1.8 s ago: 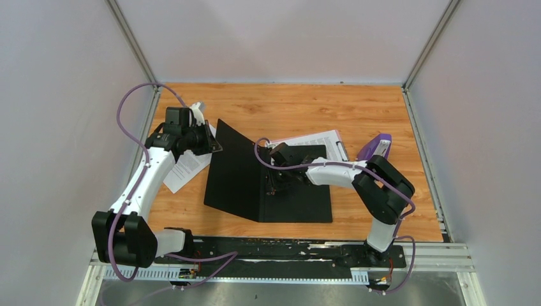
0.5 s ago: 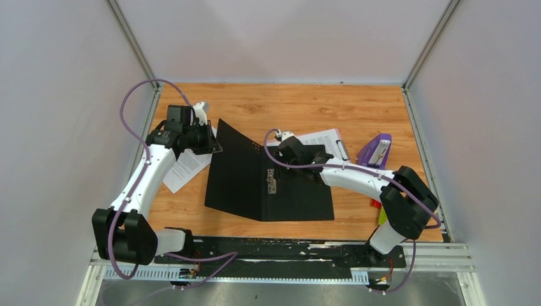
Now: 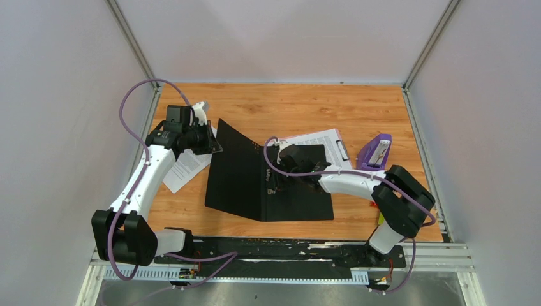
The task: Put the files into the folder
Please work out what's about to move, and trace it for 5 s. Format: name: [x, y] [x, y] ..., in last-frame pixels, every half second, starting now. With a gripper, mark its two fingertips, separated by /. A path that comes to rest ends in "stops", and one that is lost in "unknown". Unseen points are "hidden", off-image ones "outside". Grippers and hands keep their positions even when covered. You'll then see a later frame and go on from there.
loose printed white sheet: [189, 155] [189, 155] [189, 155] [189, 155] [189, 155] [191, 152] [193, 148] [194, 143] stops
robot's left gripper: [220, 149]/[220, 149] [219, 149]/[219, 149] [189, 137]/[210, 136] [149, 153]/[170, 143] [164, 163]/[177, 155] [173, 163]/[183, 155] [178, 157]/[186, 149] [186, 152]/[194, 144] [177, 141]/[185, 134] [177, 146]/[185, 140] [177, 146]/[185, 140]
robot's right gripper: [268, 186]/[271, 185] [264, 167]/[267, 166] [269, 159]/[272, 159] [248, 133]/[256, 133] [235, 135]/[246, 135] [224, 142]/[235, 143] [221, 136]/[231, 138] [225, 128]/[233, 130] [226, 126]/[236, 128] [232, 124]/[242, 126] [224, 129]/[233, 131]

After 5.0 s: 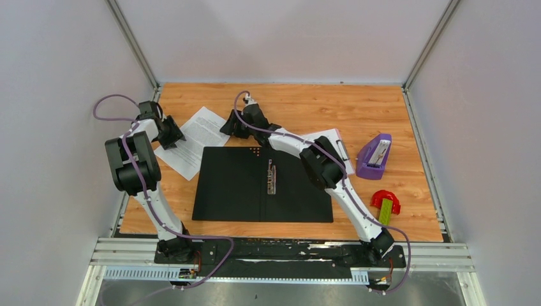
loose printed white sheet: [194, 143] [196, 142] [222, 107] [259, 134] [290, 176] [311, 189] [310, 187] [302, 185] [301, 185] stops
robot's left gripper: [177, 146]/[185, 140] [178, 147]/[187, 140] [176, 131]/[189, 123] [191, 126]/[205, 121] [200, 136]/[214, 132] [197, 147]/[211, 144] [197, 154]/[212, 150] stops
robot's right gripper: [223, 129]/[232, 131] [229, 128]/[230, 128] [233, 94]/[234, 94] [263, 108]/[263, 108] [309, 148]/[310, 148] [329, 160]/[330, 160] [327, 159]/[328, 159] [321, 158]/[322, 158] stops

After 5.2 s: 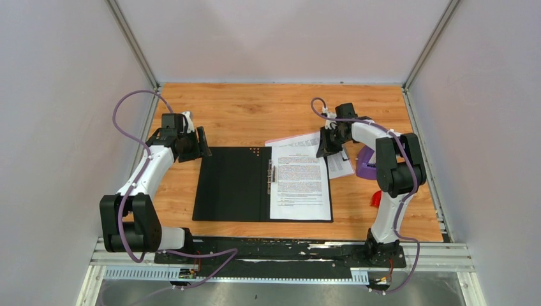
robot's left gripper: [195, 157]/[210, 153] [195, 157]/[210, 153] [195, 157]/[210, 153] [201, 163]/[216, 160] [216, 171]/[229, 169] stops
robot's right gripper: [318, 156]/[318, 156] [317, 157]/[318, 157] [315, 155]/[321, 155] [311, 146]/[325, 146] [275, 150]/[285, 148] [264, 157]/[273, 156] [260, 159]/[269, 157] [260, 163]/[268, 162] [261, 171]/[268, 168] [265, 173]/[271, 171] [265, 177]/[270, 176]

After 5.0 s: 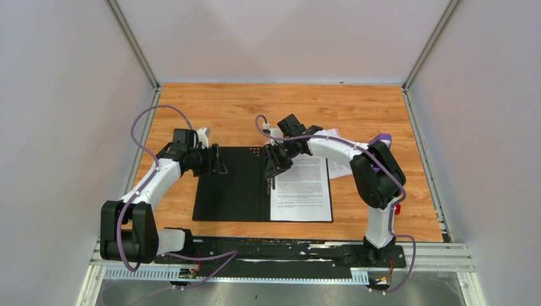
robot's left gripper: [213, 173]/[226, 171] [213, 173]/[226, 171] [213, 173]/[226, 171] [217, 174]/[230, 172] [218, 175]/[232, 173] [216, 178]/[229, 176] [229, 171]/[242, 168] [229, 172]/[242, 170] [229, 172]/[241, 170] [229, 172]/[241, 170] [249, 183]/[260, 182]

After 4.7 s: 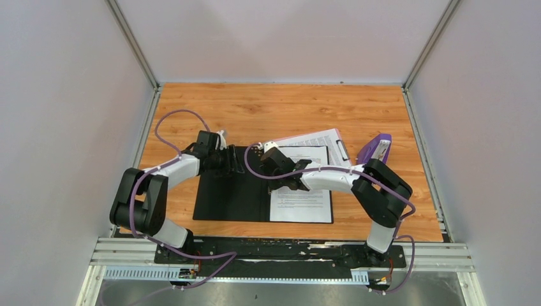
loose printed white sheet: [300, 184] [300, 184] [300, 184] [300, 183] [301, 182] [301, 182] [302, 182] [302, 183] [302, 183] [300, 182] [291, 178]
robot's left gripper: [233, 174]/[244, 171] [258, 190]/[268, 190] [264, 189]/[272, 189] [266, 189]/[273, 189] [269, 188]/[271, 188] [270, 188]/[270, 188] [261, 187]/[268, 188] [237, 171]/[248, 171] [223, 184]/[234, 183] [226, 182]/[235, 181] [227, 178]/[236, 177]
robot's right gripper: [272, 185]/[273, 185] [271, 185]/[272, 184] [270, 185]/[271, 184] [270, 184]/[271, 184] [271, 184]/[271, 183] [271, 183]/[271, 183] [282, 174]/[288, 172] [305, 168]/[325, 167] [315, 176]/[335, 178] [312, 175]/[330, 177] [306, 166]/[318, 167]

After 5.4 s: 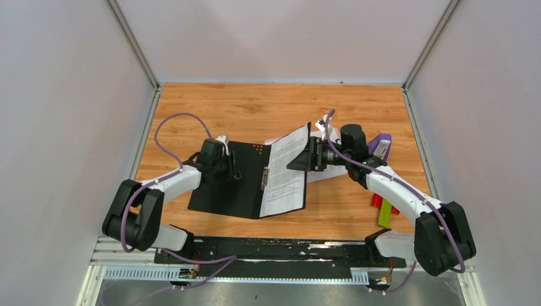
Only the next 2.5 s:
red folder with black interior: [251, 176] [240, 176] [232, 178] [228, 178] [221, 180] [217, 182]
robot's left gripper: [232, 177]/[240, 176] [194, 132]/[206, 128] [204, 130]/[216, 128] [215, 164]/[225, 163] [215, 163]/[225, 163] [216, 154]/[228, 154]
robot's right gripper: [287, 166]/[295, 166] [234, 152]/[242, 150] [252, 158]/[265, 154] [255, 172]/[267, 172] [237, 154]/[247, 155] [251, 150]/[270, 146]

